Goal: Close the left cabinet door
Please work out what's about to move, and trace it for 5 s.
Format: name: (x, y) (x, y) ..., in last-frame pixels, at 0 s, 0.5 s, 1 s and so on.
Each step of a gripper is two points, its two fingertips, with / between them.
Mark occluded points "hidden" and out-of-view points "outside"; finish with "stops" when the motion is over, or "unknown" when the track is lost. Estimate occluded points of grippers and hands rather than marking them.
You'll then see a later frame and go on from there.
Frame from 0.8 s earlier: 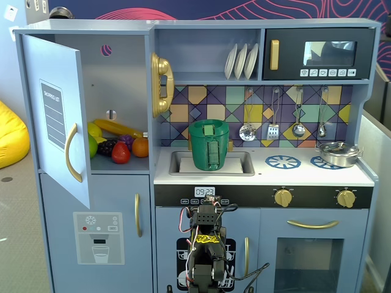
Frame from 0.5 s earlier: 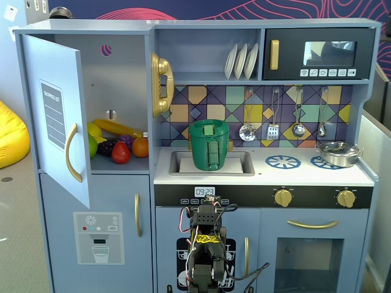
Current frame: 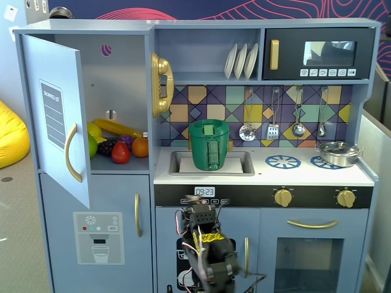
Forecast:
blue cabinet door with shopping list: (57, 116) (57, 116) (57, 116) (59, 115) (69, 112) (78, 109) (86, 104) (89, 102) stops
black robot gripper: (193, 212)/(192, 217) (138, 208)/(136, 213) (82, 203)/(80, 209) (41, 196)/(38, 203) (58, 182)/(54, 188) (75, 167)/(70, 173) (105, 157)/(102, 161) (119, 154)/(117, 157) (124, 172)/(121, 175) (145, 191)/(142, 194) (176, 203)/(175, 207)

